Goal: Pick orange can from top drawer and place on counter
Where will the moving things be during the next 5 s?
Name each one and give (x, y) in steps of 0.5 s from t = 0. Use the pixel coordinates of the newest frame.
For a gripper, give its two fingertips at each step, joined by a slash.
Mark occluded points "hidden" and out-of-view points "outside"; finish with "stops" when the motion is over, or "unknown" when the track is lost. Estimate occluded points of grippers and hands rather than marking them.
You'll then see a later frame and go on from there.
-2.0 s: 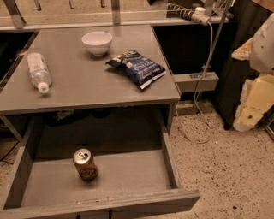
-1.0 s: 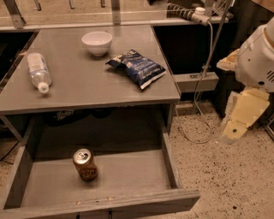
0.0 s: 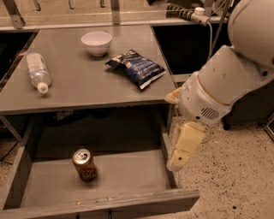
robot gripper with yellow fingers: (172, 169)/(165, 99) (164, 172)/(159, 105) (137, 184)/(138, 123) (135, 184)/(137, 124) (124, 186)/(131, 125) (115, 181)/(127, 123) (107, 188)/(119, 128) (98, 189)/(110, 129) (89, 191)/(102, 131) (84, 189)/(98, 131) (83, 190)/(96, 134)

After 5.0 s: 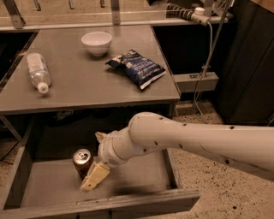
orange soda can: (85, 165) (85, 165) (85, 165) (85, 165) (84, 166) (85, 165) (85, 163) (87, 154) (90, 140) (90, 131) (86, 100)
robot gripper with yellow fingers: (83, 190)/(96, 134) (77, 192)/(91, 136) (73, 190)/(87, 139) (73, 182)/(82, 145) (73, 176)/(80, 150) (73, 173)/(79, 151) (72, 170)/(80, 148) (72, 161)/(81, 140) (74, 145)/(83, 125) (73, 137)/(82, 117) (67, 105)/(79, 85)

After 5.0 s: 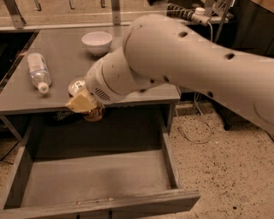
orange soda can: (86, 100) (87, 100) (84, 90) (83, 71) (85, 67) (86, 64) (86, 65) (87, 70) (89, 74) stops
robot gripper with yellow fingers: (67, 105)/(79, 85) (68, 106)/(80, 85) (65, 95)/(77, 75) (64, 74)/(76, 56) (67, 69)/(79, 52) (69, 64)/(82, 49) (70, 63)/(83, 49) (72, 68)/(84, 54) (74, 71)/(86, 58) stops

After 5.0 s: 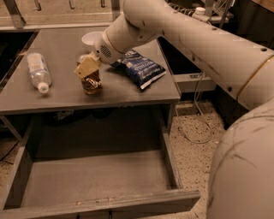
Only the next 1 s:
robot gripper with yellow fingers: (75, 72)/(87, 59) (74, 74)/(88, 57) (72, 80)/(90, 52)

